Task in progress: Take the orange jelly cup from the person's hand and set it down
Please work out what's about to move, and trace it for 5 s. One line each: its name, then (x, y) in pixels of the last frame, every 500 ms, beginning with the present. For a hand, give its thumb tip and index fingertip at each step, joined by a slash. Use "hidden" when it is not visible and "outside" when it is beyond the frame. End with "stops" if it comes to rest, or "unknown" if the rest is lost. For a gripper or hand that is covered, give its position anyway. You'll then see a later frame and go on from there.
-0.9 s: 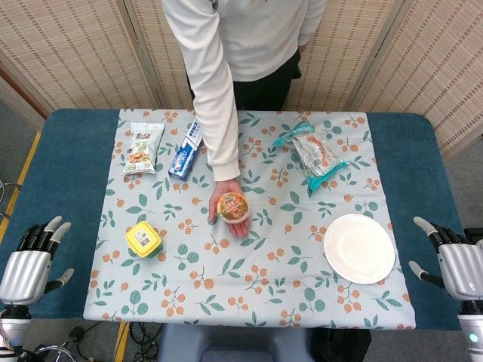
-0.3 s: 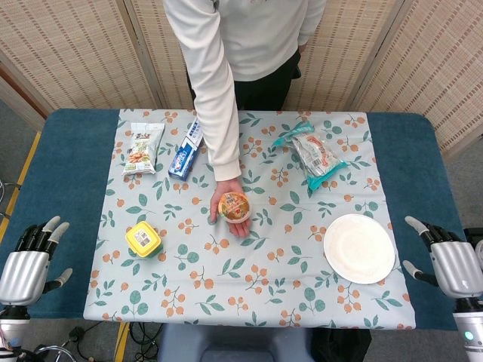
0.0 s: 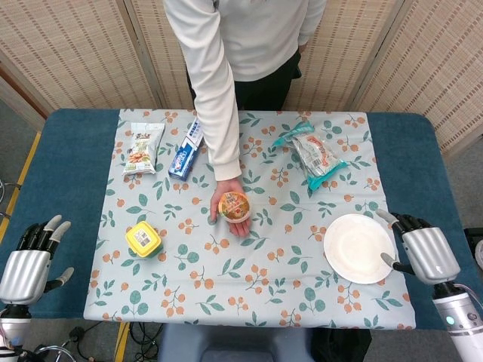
orange jelly cup: (235, 207) (235, 208) (235, 210) (235, 211) (235, 211) (236, 208) (237, 208) (240, 203) (274, 200) (288, 206) (288, 212)
left robot hand: (72, 268)/(69, 222) (67, 271)/(63, 225) (63, 274)/(58, 227) (61, 274)/(56, 227) (59, 275)/(52, 228) (57, 276)/(51, 230) (57, 277)/(50, 231) (56, 276)/(49, 230) (60, 273)/(54, 227) stops
right robot hand: (383, 255)/(377, 211) (318, 245)/(297, 202) (275, 237)/(247, 195) (252, 233)/(225, 192) (245, 236)/(215, 197) (243, 231)/(215, 193) (240, 225)/(220, 198) (241, 220)/(222, 193) (274, 218)/(256, 190) (287, 223)/(270, 197) (288, 228)/(270, 198)
person's hand: (213, 220)/(236, 235) (213, 221)/(236, 236) (213, 222)/(237, 238) (211, 223)/(237, 239) (207, 221)/(234, 238) (208, 220)/(236, 236) (209, 218)/(235, 234) (205, 217)/(235, 233) (204, 213)/(235, 231) stops

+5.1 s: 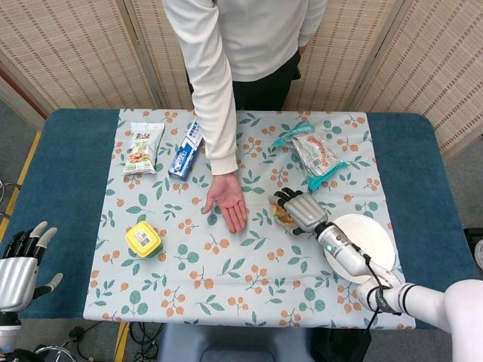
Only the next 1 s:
left robot hand: (61, 275)/(55, 229) (64, 270)/(58, 225) (68, 266)/(63, 220)
right robot hand: (288, 228)/(269, 198) (311, 221)/(294, 179) (368, 227)/(359, 182)

